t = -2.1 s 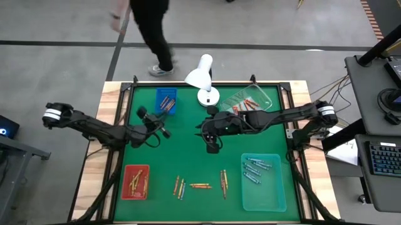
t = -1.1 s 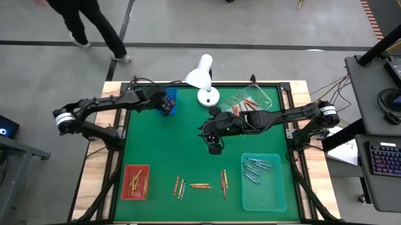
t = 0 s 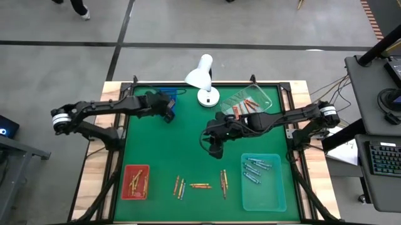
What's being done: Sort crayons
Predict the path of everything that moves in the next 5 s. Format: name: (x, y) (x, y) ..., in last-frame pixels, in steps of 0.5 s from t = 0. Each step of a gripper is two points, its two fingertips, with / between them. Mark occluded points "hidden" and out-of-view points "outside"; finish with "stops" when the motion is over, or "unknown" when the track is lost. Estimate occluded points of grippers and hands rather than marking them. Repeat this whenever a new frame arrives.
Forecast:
orange crayon: (176, 185) (176, 185) (176, 185) (176, 185) hidden hidden hidden hidden hidden hidden (193, 171)
robot's left gripper: (165, 105)/(167, 107) (172, 118)/(174, 120) (178, 152)/(180, 154) (178, 167)/(179, 168) (173, 173)/(175, 174) (174, 176)/(178, 179) (173, 175)/(178, 179) (172, 178)/(177, 182) (174, 178)/(176, 180) (176, 175)/(176, 175) (197, 171)/(197, 172)
robot's right gripper: (203, 139)/(204, 135) (206, 149)/(206, 145) (209, 149)/(210, 146) (209, 149)/(209, 146) (210, 149)/(210, 146) (211, 150)/(211, 146) (213, 152)/(213, 149) (213, 153)/(213, 150) (213, 153)/(213, 150) (216, 155)/(215, 152) (213, 163)/(212, 160)

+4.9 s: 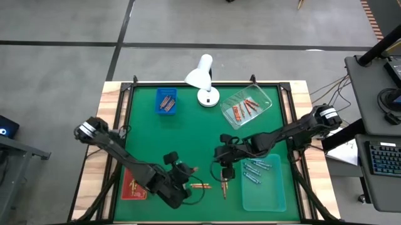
orange crayon: (192, 171) (198, 171) (187, 166) (188, 164) (189, 162) hidden (248, 104) (248, 105) (247, 106) (247, 107) hidden
robot's left gripper: (192, 170)/(192, 170) (199, 171)/(199, 171) (189, 166)/(189, 166) (190, 163)/(190, 163) (189, 161)/(189, 165) (183, 149)/(185, 156) (180, 143)/(182, 149) (178, 139)/(180, 145) (178, 139)/(180, 145) (177, 134)/(180, 140) (180, 131)/(183, 137)
robot's right gripper: (214, 161)/(214, 158) (204, 171)/(203, 167) (192, 171)/(191, 162) (186, 165)/(186, 158) (186, 161)/(186, 161) (216, 121)/(216, 120) (248, 98)/(248, 98) (256, 99)/(256, 99) (254, 101)/(256, 100) (251, 99)/(253, 98) (239, 105)/(241, 103)

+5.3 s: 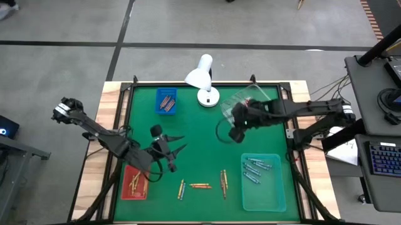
robot's left gripper: (184, 137)/(187, 143) (180, 152)/(182, 157) (178, 173)/(181, 176) (178, 179)/(181, 183) (178, 180)/(182, 184) (179, 180)/(182, 184) (179, 182)/(183, 185) (179, 182)/(182, 185) (179, 182)/(182, 185) (179, 180)/(179, 180) (168, 171)/(168, 171)
robot's right gripper: (233, 122)/(234, 120) (230, 146)/(231, 143) (230, 158)/(230, 156) (233, 168)/(234, 166) stops

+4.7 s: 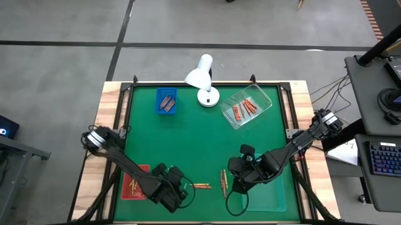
robot's left gripper: (179, 178)/(179, 178) (153, 171)/(153, 171) (139, 179)/(139, 179) (136, 176)/(139, 178) (159, 176)/(161, 178) (182, 184)/(182, 184) (182, 186)/(182, 186) (183, 187)/(184, 194) (183, 188)/(185, 195) (182, 187)/(185, 194) (181, 184)/(182, 189)
robot's right gripper: (232, 169)/(233, 167) (232, 169)/(232, 166) (230, 168)/(231, 165) (230, 168)/(230, 166) (225, 170)/(226, 168) (222, 170)/(223, 167) stops

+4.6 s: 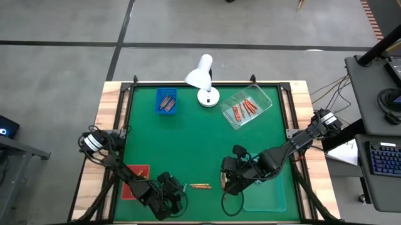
light blue crayon: (183, 191) (181, 189) (179, 186) (178, 180) (180, 166) (182, 153) (186, 144) (188, 142) hidden hidden hidden
robot's left gripper: (182, 187)/(185, 193) (180, 184)/(182, 189) (180, 186)/(180, 187) (177, 182)/(177, 182) (186, 169)/(186, 169) (186, 154)/(186, 154) (187, 144)/(187, 144) (189, 142)/(189, 142) (189, 141)/(189, 142) (189, 138)/(189, 146) (190, 139)/(190, 148)
robot's right gripper: (221, 170)/(222, 168) (220, 171)/(221, 168) (219, 171)/(220, 169) (219, 171)/(219, 168) (209, 174)/(209, 171) (199, 158)/(199, 155) (190, 149)/(190, 140) (190, 145)/(190, 138) (189, 140)/(189, 139) (196, 142)/(196, 142) (252, 165)/(252, 165)

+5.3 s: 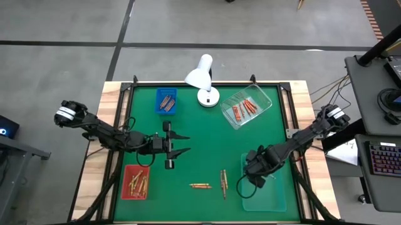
yellow crayon: (199, 184) (199, 184) (199, 184) (199, 184) (199, 184) (199, 183) (199, 178) (199, 175) hidden hidden hidden
robot's left gripper: (190, 139)/(190, 148) (192, 140)/(192, 149) (195, 154)/(194, 161) (200, 173)/(198, 180) (202, 176)/(200, 183) (202, 175)/(201, 181) (201, 172)/(200, 177) (199, 172)/(199, 173) (195, 175)/(195, 175) (153, 178)/(153, 178) (130, 176)/(130, 176)
robot's right gripper: (262, 170)/(263, 170) (260, 172)/(262, 168) (246, 167)/(248, 162) (232, 166)/(234, 161) (231, 179)/(232, 174) (231, 181)/(232, 177) (230, 182)/(230, 178) (229, 181)/(230, 178) (228, 182)/(229, 178) stops

